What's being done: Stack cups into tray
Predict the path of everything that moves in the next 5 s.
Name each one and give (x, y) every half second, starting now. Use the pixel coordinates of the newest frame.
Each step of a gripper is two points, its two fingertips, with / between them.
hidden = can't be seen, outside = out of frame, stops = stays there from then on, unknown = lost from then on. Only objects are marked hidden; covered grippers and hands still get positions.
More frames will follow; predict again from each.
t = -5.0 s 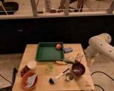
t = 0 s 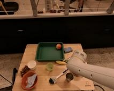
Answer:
robot's right gripper: (82, 76)/(72, 67) (81, 76)/(73, 69) (78, 73)/(76, 71) (78, 72)/(76, 71) (79, 73)/(75, 70) (79, 73)/(75, 71) (80, 74)/(73, 70) (84, 77)/(70, 68) (81, 78)/(68, 69) (78, 80)/(65, 71) (76, 82)/(64, 73)

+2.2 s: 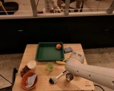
robot's right gripper: (79, 73)/(75, 71) (79, 73)/(75, 71) (82, 75)/(72, 69) (83, 77)/(69, 69) (80, 79)/(67, 70) (77, 81)/(64, 72) (77, 83)/(65, 73) (77, 83)/(65, 74) (73, 80)/(69, 77) (71, 78)/(70, 78) (70, 77)/(70, 77)

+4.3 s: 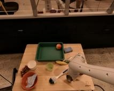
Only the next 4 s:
robot's right gripper: (71, 79)/(70, 78) (71, 78)/(70, 77) (71, 77)/(69, 76) (74, 80)/(66, 73) (76, 81)/(65, 72) (77, 81)/(65, 72) (77, 82)/(66, 72) stops

